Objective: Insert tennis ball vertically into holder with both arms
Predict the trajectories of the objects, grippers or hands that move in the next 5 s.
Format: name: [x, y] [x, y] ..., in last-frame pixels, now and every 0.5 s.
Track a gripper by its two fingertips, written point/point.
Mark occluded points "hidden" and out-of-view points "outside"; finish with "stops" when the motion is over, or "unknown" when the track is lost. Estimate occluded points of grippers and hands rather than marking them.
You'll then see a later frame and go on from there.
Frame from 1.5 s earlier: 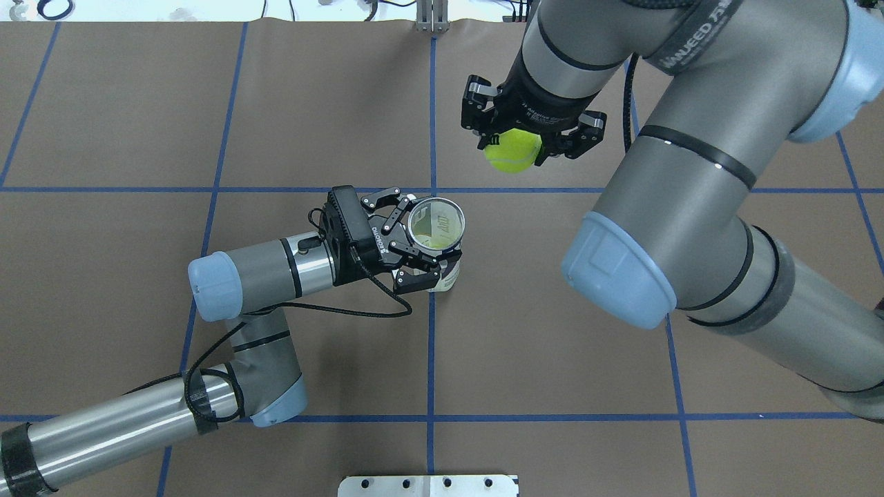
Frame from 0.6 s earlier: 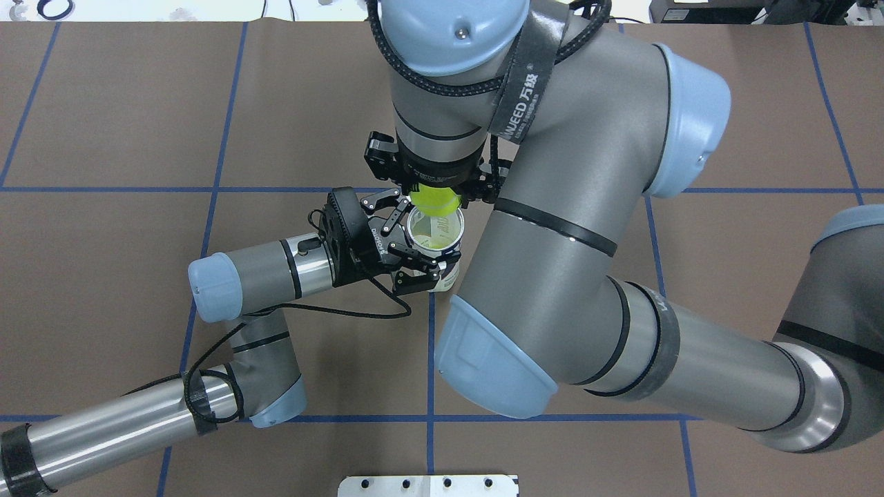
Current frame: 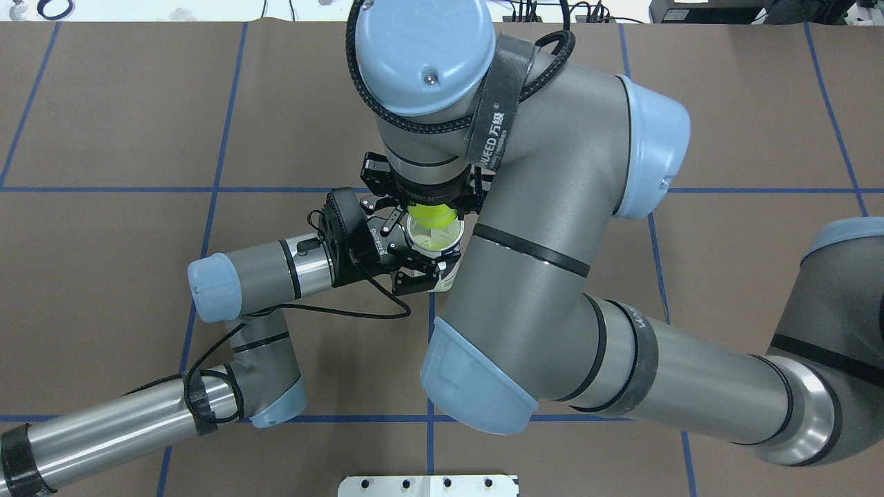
yellow tennis ball: [432, 207] [434, 220] [435, 232] [436, 245] stops
robot's left gripper: [436, 204]/[460, 254] [436, 204]/[460, 254] [436, 204]/[460, 254] [436, 204]/[460, 254] [435, 205]/[459, 254] [435, 203]/[459, 254] [434, 195]/[458, 247] [425, 185]/[450, 238] [359, 152]/[389, 198] [228, 109]/[264, 149] [99, 106]/[138, 141]
robot's right gripper: [409, 203]/[459, 212] [408, 212]/[456, 220] [405, 213]/[453, 220] [396, 208]/[464, 218] [396, 207]/[464, 217] [420, 186]/[490, 194] [497, 143]/[567, 144] [611, 99]/[678, 92] [718, 82]/[776, 72] [817, 88]/[867, 75] outside

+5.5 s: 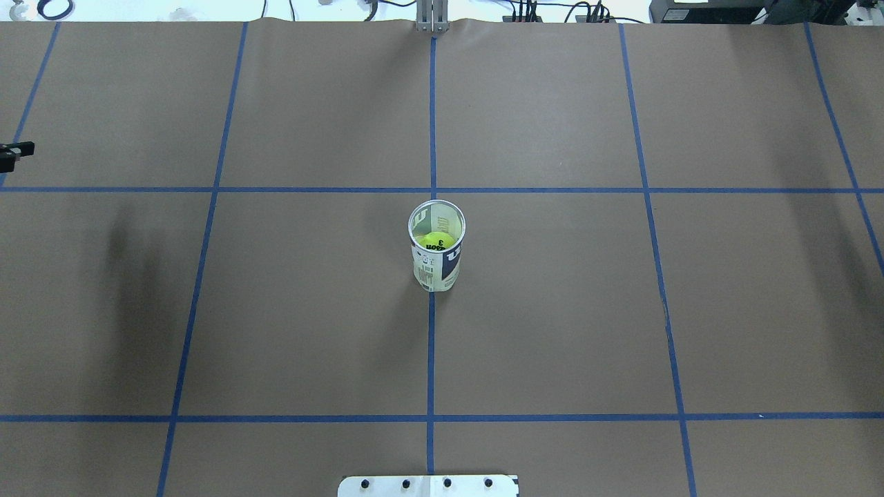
robot's left gripper: outside/[37, 148] outside outside outside outside outside outside outside outside stops

